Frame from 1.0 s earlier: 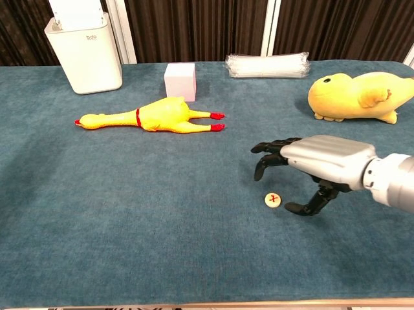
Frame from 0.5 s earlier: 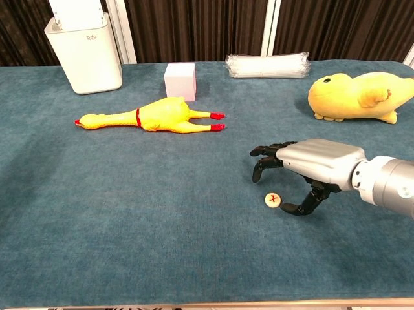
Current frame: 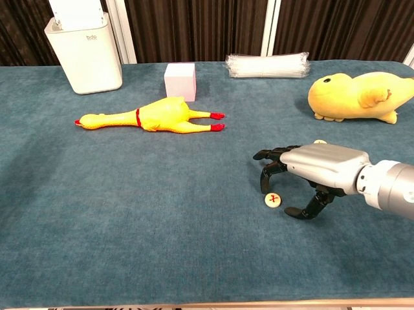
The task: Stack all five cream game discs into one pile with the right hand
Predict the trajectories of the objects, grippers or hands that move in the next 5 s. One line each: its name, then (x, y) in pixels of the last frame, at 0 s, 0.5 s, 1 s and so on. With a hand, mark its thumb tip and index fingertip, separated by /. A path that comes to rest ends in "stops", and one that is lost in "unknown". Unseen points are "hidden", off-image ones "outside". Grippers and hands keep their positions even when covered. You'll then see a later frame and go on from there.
cream game disc with red character: (273, 200) (275, 202) (276, 203) (276, 204) (277, 207) (282, 194) (303, 153) (319, 131) (323, 137) stops
right robot hand: (286, 211)/(265, 192) (283, 209)/(267, 195) (283, 208)/(270, 198) (286, 209)/(272, 198) (285, 212)/(273, 201) (289, 199)/(278, 189) (310, 157)/(300, 147) (325, 135)/(316, 126) (330, 141)/(321, 132) (328, 144)/(319, 136) (329, 144)/(320, 136)

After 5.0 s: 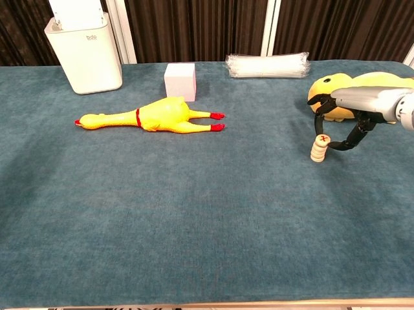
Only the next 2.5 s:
right robot hand: (329, 144)/(320, 136) (329, 146)/(321, 138) (331, 145)/(320, 137) (357, 109)/(333, 66) outside outside

